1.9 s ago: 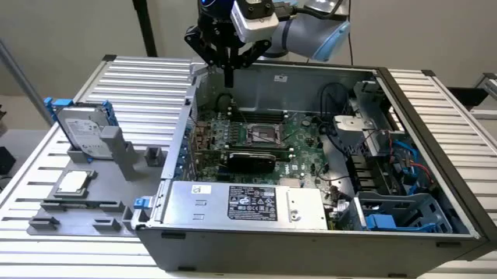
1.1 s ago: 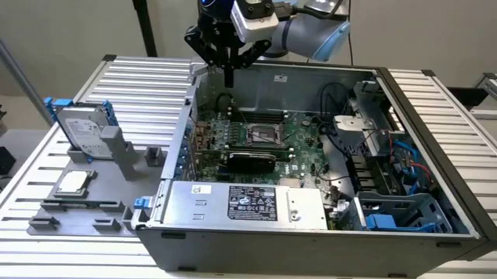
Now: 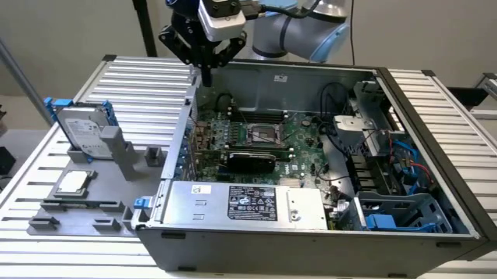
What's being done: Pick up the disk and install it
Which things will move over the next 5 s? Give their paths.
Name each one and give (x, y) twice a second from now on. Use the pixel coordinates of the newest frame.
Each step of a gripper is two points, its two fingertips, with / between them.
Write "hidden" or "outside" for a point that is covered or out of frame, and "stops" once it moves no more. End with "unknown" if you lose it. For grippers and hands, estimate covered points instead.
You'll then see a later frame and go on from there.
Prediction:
gripper: (224, 88)/(224, 88) (210, 87)/(210, 87) (196, 87)/(196, 87) (182, 86)/(182, 86) (168, 86)/(168, 86) (153, 85)/(153, 85) (139, 85)/(139, 85) (125, 85)/(125, 85) (111, 85)/(111, 85) (97, 86)/(97, 86) (83, 86)/(83, 86)

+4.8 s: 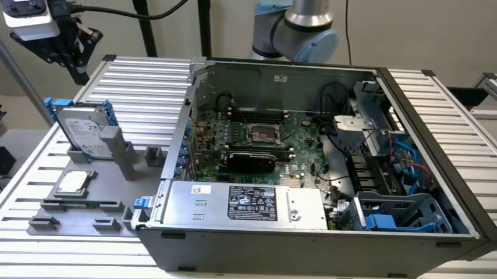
gripper: (89, 86)/(89, 86) (75, 87)/(75, 87) (62, 88)/(62, 88) stops

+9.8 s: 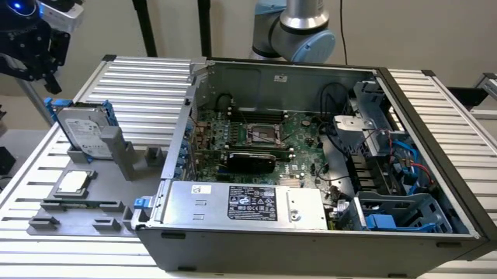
gripper: (56, 95)/(56, 95) (57, 95)/(57, 95) (57, 96)/(57, 96) (58, 97)/(58, 97) (58, 98)/(58, 98) (60, 98)/(60, 98) (69, 77)/(48, 110) (70, 78)/(49, 111) (72, 82)/(52, 116) (73, 86)/(54, 120) (75, 90)/(56, 124)

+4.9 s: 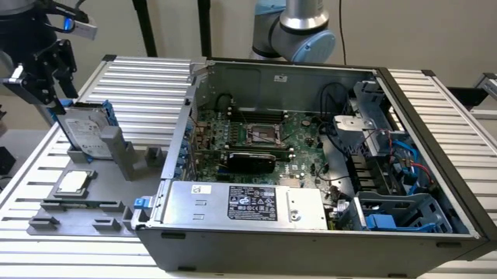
gripper: (75, 89)/(56, 123) (76, 93)/(58, 127) (76, 97)/(59, 130) (77, 100)/(61, 133) (78, 104)/(63, 137) (74, 125)/(74, 125) (74, 126)/(74, 126) stops

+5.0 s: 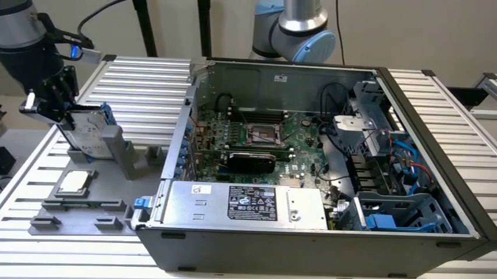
hard disk in blue caddy: (90, 131) (90, 130) (90, 129) (88, 126) (82, 113) (82, 103) (84, 94) (91, 85) (98, 77) (106, 69) (114, 67)
gripper: (72, 129)/(72, 129) (72, 129)/(72, 129) (72, 128)/(72, 128) (67, 119)/(67, 119) (62, 106)/(62, 106) (61, 96)/(61, 96) (66, 86)/(66, 86) (76, 76)/(76, 76) (86, 67)/(86, 67) (97, 59)/(97, 59) (108, 55)/(108, 55)

